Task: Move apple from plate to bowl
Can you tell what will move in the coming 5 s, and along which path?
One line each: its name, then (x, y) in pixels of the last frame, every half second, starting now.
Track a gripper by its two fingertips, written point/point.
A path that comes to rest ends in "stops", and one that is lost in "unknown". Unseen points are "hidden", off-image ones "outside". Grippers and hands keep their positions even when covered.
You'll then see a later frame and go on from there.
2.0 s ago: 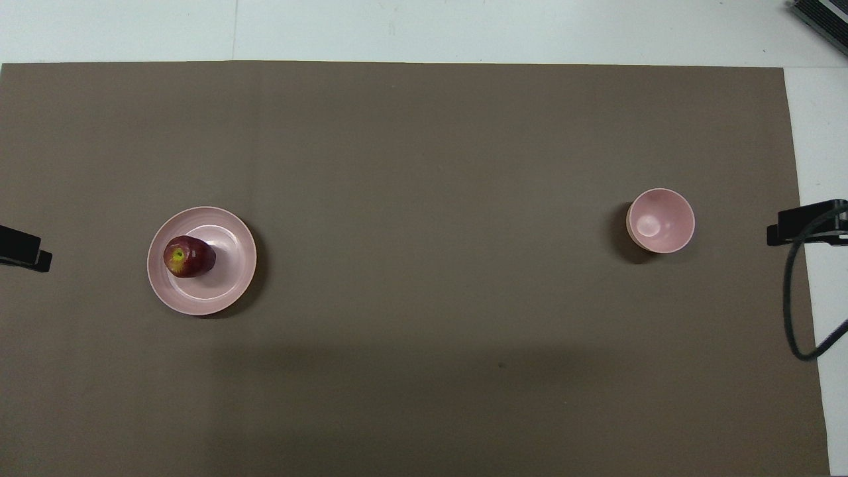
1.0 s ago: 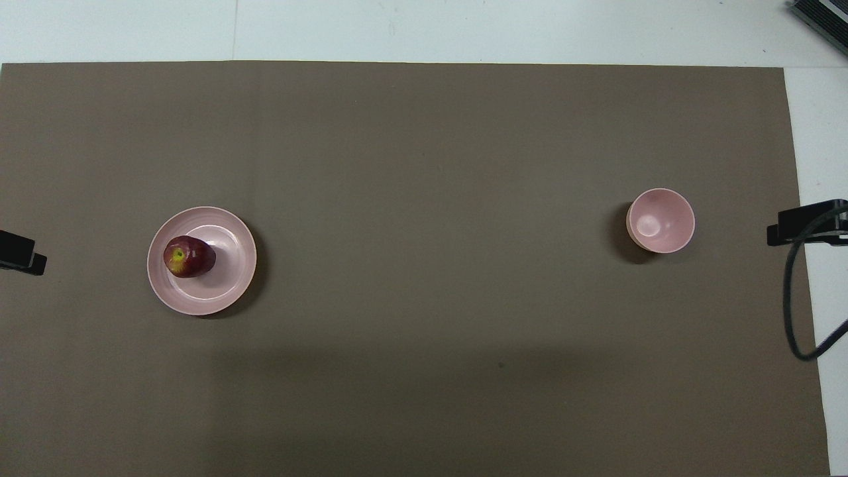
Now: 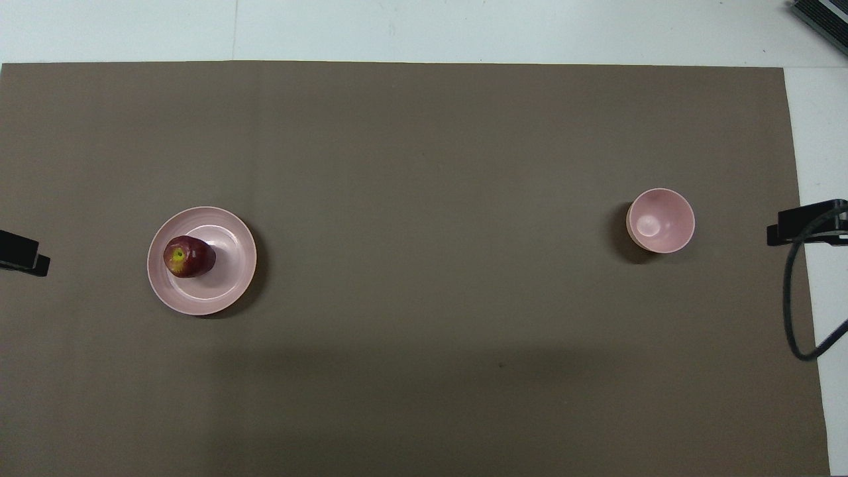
red apple: (189, 257) (189, 257) (189, 257) (189, 257) (189, 257) (191, 257) (193, 263) (181, 265) (168, 228) (159, 215) (184, 224)
robot's left gripper: (49, 266)/outside (112, 254)/(46, 253) (145, 244)/(86, 247) (189, 247)/(137, 250) (212, 251)/(163, 253) (215, 259)/(167, 261) (216, 266)/(177, 269) (202, 263)/(160, 266) (188, 221)/(142, 225) (185, 211)/(138, 217) (212, 226)/(167, 232)
robot's right gripper: outside/(773, 236) outside/(773, 236) outside/(773, 236) outside/(773, 236) outside/(773, 236) outside/(773, 236) outside/(773, 236) outside/(773, 236) outside/(773, 236) outside/(772, 237) (784, 236)/(718, 243)

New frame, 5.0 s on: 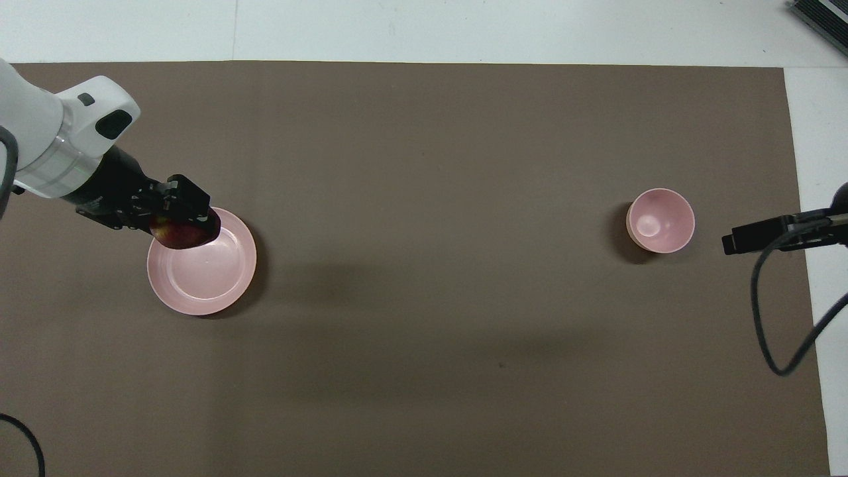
red apple: (184, 224) (214, 237) (310, 256) (337, 268) (451, 257) (511, 249) (544, 262) (561, 275) (566, 278) stops
robot's left gripper: (212, 225)/(167, 232) (277, 235)/(234, 256) (345, 244)/(305, 280) (412, 273)/(371, 316) (466, 237)/(439, 289) (529, 219)/(510, 277) (571, 242)/(548, 300) (584, 251)/(560, 309) (585, 252)/(560, 309) (587, 248)/(556, 319) (546, 228)/(518, 296)
robot's right gripper: (785, 236)/(719, 243) (654, 246)/(612, 243) (578, 261)/(555, 245) (550, 273)/(546, 246) (547, 281)/(547, 253) (545, 277)/(545, 248) (546, 277)/(545, 247) (549, 281)/(549, 251) (548, 281)/(548, 254) (547, 283)/(546, 254) (551, 289)/(544, 264)

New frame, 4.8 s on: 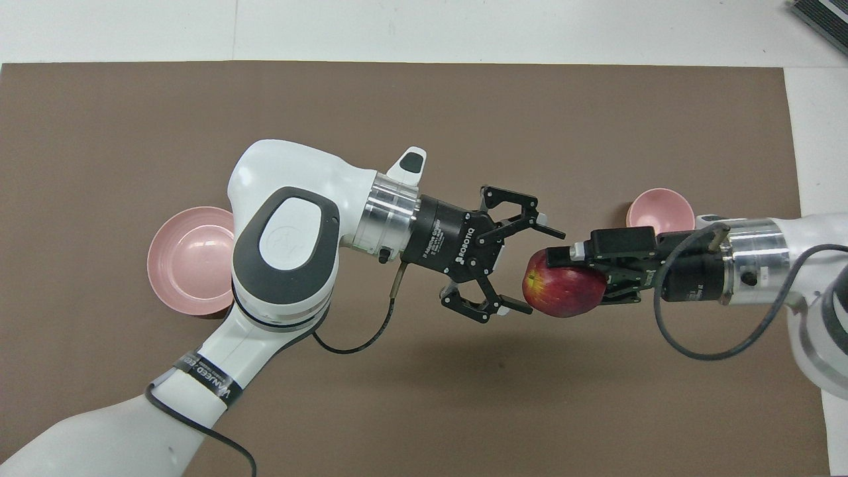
red apple: (564, 282) (576, 290) (625, 251) (664, 219) (664, 219) (660, 221) stops
robot's left gripper: (566, 239)/(536, 308) (494, 217)/(466, 279) (429, 216)/(397, 267) (383, 228)/(342, 266) (305, 182)/(266, 231) (282, 175)/(245, 226) (231, 158)/(192, 204) (204, 160)/(148, 185) (161, 171)/(96, 176) (110, 200)/(37, 201) (98, 244)/(22, 243)
robot's right gripper: (548, 286)/(545, 259) (575, 289)/(556, 271) (651, 242)/(612, 240) (680, 215)/(636, 224) (685, 211)/(642, 222) (682, 209)/(640, 219) (683, 212)/(642, 221) (683, 213)/(638, 222) (694, 205)/(645, 214) (729, 216)/(673, 221) (796, 253)/(728, 260)

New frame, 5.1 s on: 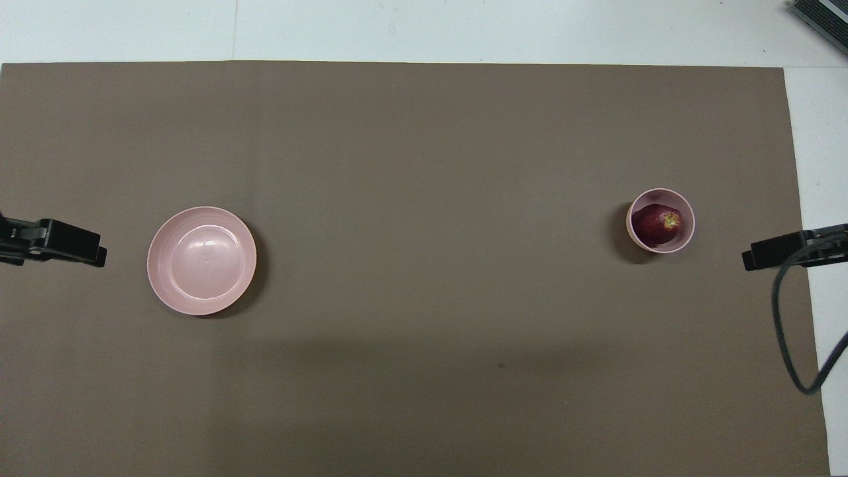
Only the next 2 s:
robot's right gripper: (820, 253)/(748, 260) (829, 249)/(755, 256) (842, 252)/(766, 263) outside/(772, 265) outside/(772, 261)

